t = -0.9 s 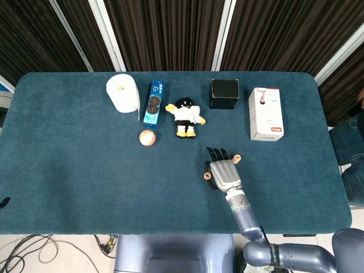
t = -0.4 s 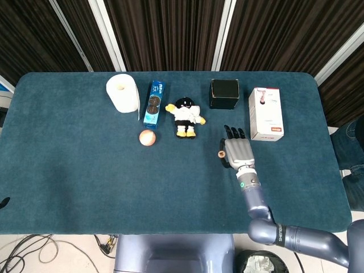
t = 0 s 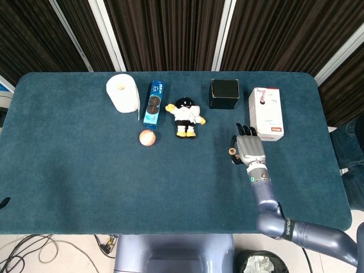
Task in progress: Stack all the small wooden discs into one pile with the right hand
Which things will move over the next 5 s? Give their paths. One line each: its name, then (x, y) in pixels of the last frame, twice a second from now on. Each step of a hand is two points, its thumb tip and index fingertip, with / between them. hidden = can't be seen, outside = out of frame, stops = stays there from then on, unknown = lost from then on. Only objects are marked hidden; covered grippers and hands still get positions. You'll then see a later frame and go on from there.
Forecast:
small wooden disc with a printed character: (233, 151) (239, 154) (241, 156) (240, 157) (239, 157) (238, 157) (238, 157) (238, 157) (238, 157) hidden (238, 157)
right robot hand: (233, 155)/(233, 147) (240, 158)/(240, 150) (241, 160)/(241, 152) (240, 161)/(240, 152) (239, 161)/(239, 152) (238, 161)/(239, 152) (238, 162)/(238, 152) (238, 162)/(238, 152) (235, 162)/(234, 151) (229, 168)/(224, 147) (257, 190)/(251, 163)

